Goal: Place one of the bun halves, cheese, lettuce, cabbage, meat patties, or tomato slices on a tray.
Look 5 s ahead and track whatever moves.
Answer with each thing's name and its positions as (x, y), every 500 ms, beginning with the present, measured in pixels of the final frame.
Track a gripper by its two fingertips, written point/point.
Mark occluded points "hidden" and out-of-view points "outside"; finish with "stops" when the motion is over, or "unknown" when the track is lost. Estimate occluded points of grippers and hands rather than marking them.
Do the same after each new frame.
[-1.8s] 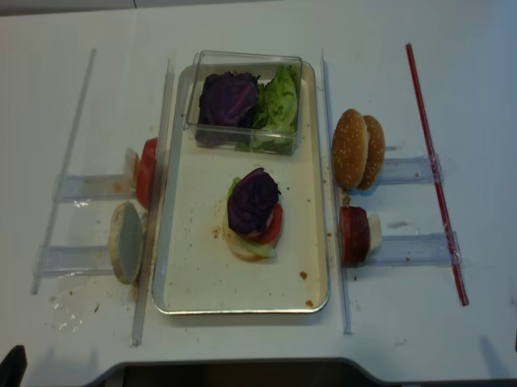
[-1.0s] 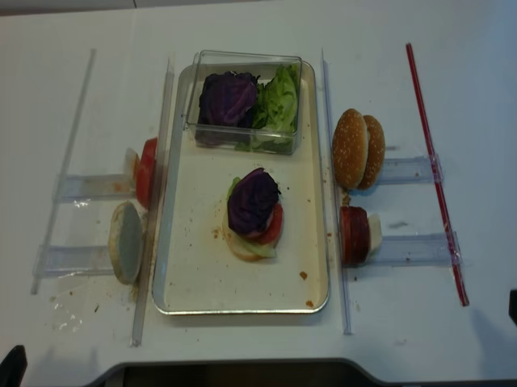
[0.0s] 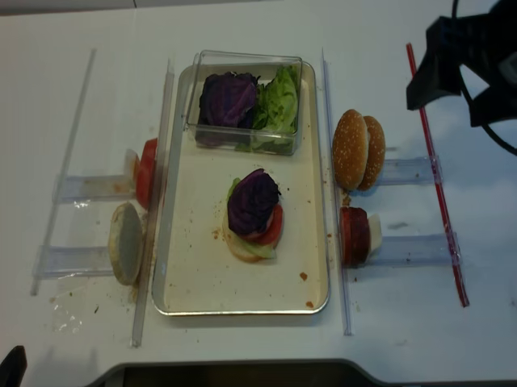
sesame top bun: (351, 149) (351, 149) (351, 149) (351, 149) (351, 150) (349, 152) (346, 152) (341, 151) (326, 142) (311, 134) (297, 128)
sesame bun with torn crust: (368, 152) (368, 152) (368, 152) (368, 152) (369, 154) (369, 154) (370, 153) (370, 152) (365, 152) (360, 152) (355, 152)
right gripper: (410, 108)/(473, 125) (350, 117)/(408, 128) (329, 135)/(382, 143) (321, 133)/(374, 141) (313, 140)/(372, 146) (311, 157)/(368, 155) (321, 163)/(361, 159) (327, 162)/(352, 159) (313, 151)/(338, 149) (298, 141)/(323, 139) (283, 133)/(308, 133)

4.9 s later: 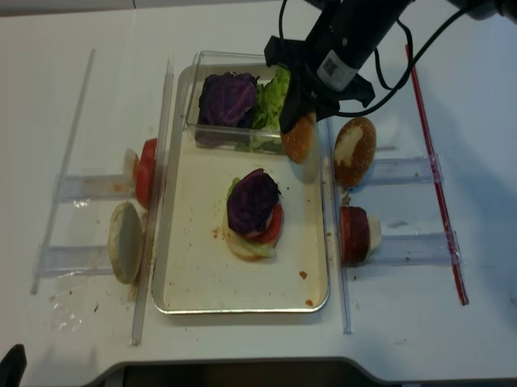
sesame top bun: (299, 127) (285, 138) (271, 150) (258, 163) (249, 182) (248, 190) (250, 199) stops
right gripper: (285, 131)/(310, 131) (271, 142)/(293, 145) (257, 152)/(277, 159) (244, 163)/(262, 173) (235, 179)/(255, 190) (235, 185)/(256, 198) (232, 185)/(260, 210) (237, 182)/(265, 207) (242, 181)/(269, 204) (249, 190)/(272, 209) (260, 202)/(281, 217)

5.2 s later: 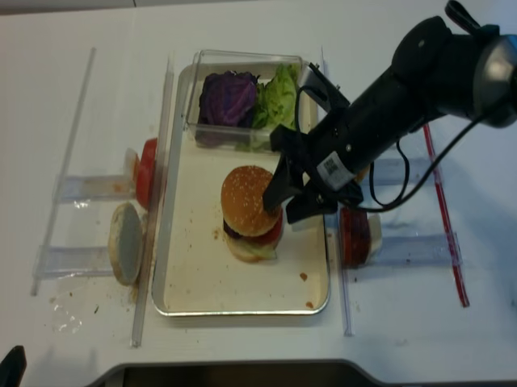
right gripper: (267, 207)/(288, 219) (285, 185)/(311, 192) (324, 147)/(354, 147) (371, 121)/(403, 120) (454, 104)/(488, 107) outside outside outside outside outside outside

